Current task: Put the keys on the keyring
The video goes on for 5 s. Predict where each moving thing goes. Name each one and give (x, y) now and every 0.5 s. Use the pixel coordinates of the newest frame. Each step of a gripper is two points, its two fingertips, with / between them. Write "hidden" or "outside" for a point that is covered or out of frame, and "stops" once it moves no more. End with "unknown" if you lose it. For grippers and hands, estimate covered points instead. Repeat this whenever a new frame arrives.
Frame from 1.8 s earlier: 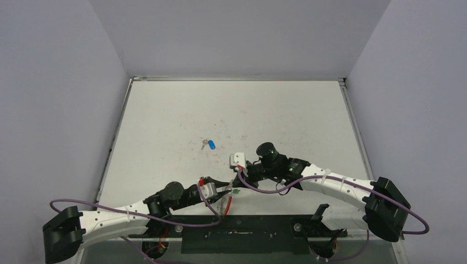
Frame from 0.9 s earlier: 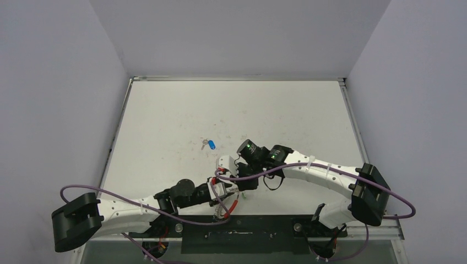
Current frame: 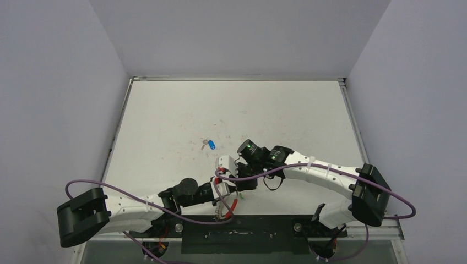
robot's right gripper: (238, 190)/(238, 188) (237, 189)/(237, 187) (238, 190)/(238, 188) (238, 186)/(239, 174) (237, 187)/(237, 176) (236, 187)/(236, 182) (237, 186)/(237, 184) (235, 186)/(235, 184) (234, 187)/(234, 185) (238, 187)/(238, 178) (236, 190)/(235, 183)

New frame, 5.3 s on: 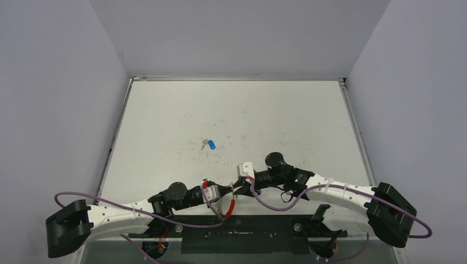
robot's left gripper: (232, 188)/(233, 189) (231, 185)/(232, 189) (226, 180)/(229, 189) (230, 182)/(233, 189) (235, 184)/(236, 188) (237, 186)/(237, 187) (232, 184)/(232, 185) (229, 182)/(230, 183) stops
robot's right gripper: (233, 193)/(232, 187) (233, 189)/(232, 187) (237, 187)/(237, 185) (238, 189)/(239, 187) (238, 190)/(238, 188) (238, 190)/(238, 188) (238, 186)/(244, 166) (239, 180)/(251, 161) (247, 170)/(264, 160) (235, 185)/(242, 180) (233, 188)/(238, 185)

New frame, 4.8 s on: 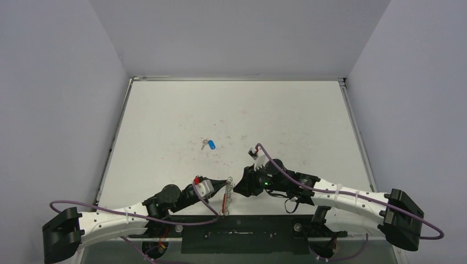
large metal keyring with red grip: (226, 198) (227, 198) (227, 198) (226, 199) (223, 199) (223, 198) (226, 198) (228, 197) (226, 194) (219, 187) (219, 200)
key with green tag: (230, 190) (230, 190) (230, 190) (228, 190) (227, 191) (226, 193) (229, 194) (228, 193) (226, 189) (219, 182) hidden
robot's left gripper: (227, 180)/(227, 182) (226, 181)/(227, 182) (226, 182)/(227, 183) (227, 182)/(228, 184) (227, 182)/(228, 183) (227, 182)/(228, 183) (228, 183)/(229, 185) (228, 183)/(228, 184) (226, 181)/(227, 183) (215, 171)/(216, 173) (227, 180)/(227, 182)
robot's right gripper: (234, 189)/(238, 187) (233, 187)/(237, 184) (234, 185)/(235, 184) (231, 186)/(232, 185) (228, 189)/(229, 188) (229, 189)/(235, 182) (232, 183)/(236, 175) (228, 182)/(230, 178) (231, 179)/(232, 176) (243, 173)/(251, 163) (248, 173)/(261, 164)

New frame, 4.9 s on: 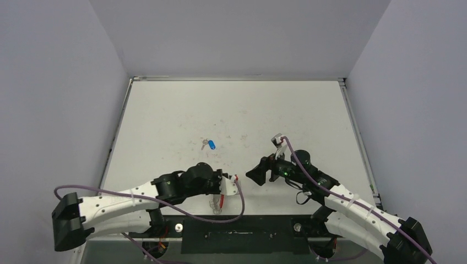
large metal keyring with red grip: (218, 198) (224, 205) (227, 205) (228, 206) (233, 206) (235, 206) (234, 204) (233, 203) (233, 203) (233, 202) (232, 198)
key with green tag: hidden hidden (235, 199) (235, 199) hidden hidden hidden (239, 195) (239, 195) (238, 194) (241, 191)
robot's left gripper: (225, 177)/(225, 179) (247, 178)/(248, 192) (218, 172)/(233, 183) (207, 200)/(220, 202) (225, 195)/(226, 196) (226, 194)/(227, 195) (224, 184)/(227, 188) (211, 174)/(223, 180) (211, 197)/(221, 198) (222, 195)/(223, 195) (224, 187)/(225, 187)
robot's right gripper: (247, 173)/(260, 164) (253, 173)/(268, 166) (251, 181)/(263, 177) (243, 191)/(251, 188) (244, 191)/(252, 187) (248, 190)/(255, 187) (250, 186)/(257, 183) (248, 185)/(254, 181) (241, 188)/(247, 183) (242, 188)/(243, 187) (245, 184)/(246, 183)

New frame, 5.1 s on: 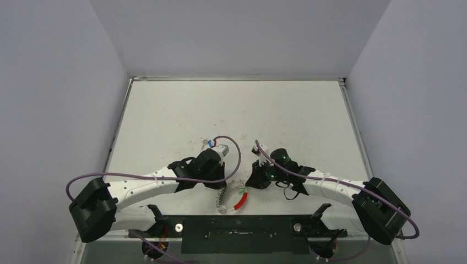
large metal keyring with red grip: (232, 197) (227, 193) (228, 193) (227, 192) (224, 186) stops
key with green tag: (242, 190) (242, 201) (242, 201) (241, 199) (237, 196) (233, 193) stops
robot's left gripper: (224, 184)/(226, 185) (218, 174)/(226, 177) (208, 181)/(216, 183) (204, 196)/(211, 196) (205, 182)/(207, 181) (201, 169)/(208, 169) (196, 173)/(204, 173) (195, 181)/(203, 179) (195, 183)/(202, 182) (195, 185)/(203, 183) (196, 181)/(203, 180)
robot's right gripper: (246, 184)/(247, 183) (243, 197)/(248, 193) (248, 186)/(258, 180) (245, 194)/(250, 192) (242, 192)/(243, 191) (239, 183)/(245, 180) (224, 170)/(228, 168) (219, 167)/(224, 164) (219, 167)/(223, 165) stops

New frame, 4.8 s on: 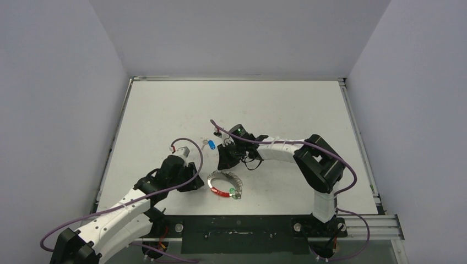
large metal keyring with red grip: (224, 185) (225, 182) (234, 188) stops
key with green tag: (234, 193) (234, 190) (243, 194) stops
robot's left gripper: (195, 184)/(203, 183) (200, 170)/(207, 172) (207, 165)/(213, 168) (205, 182)/(211, 182) (215, 191)/(221, 190) (215, 188)/(218, 188) (210, 186)/(214, 185) stops
robot's right gripper: (218, 169)/(219, 168) (223, 167)/(224, 166) (227, 173)/(229, 170) (238, 168)/(251, 160) (248, 186)/(258, 182) (246, 190)/(251, 188) (240, 178)/(248, 174) (227, 175)/(233, 173) (224, 175)/(228, 173) stops

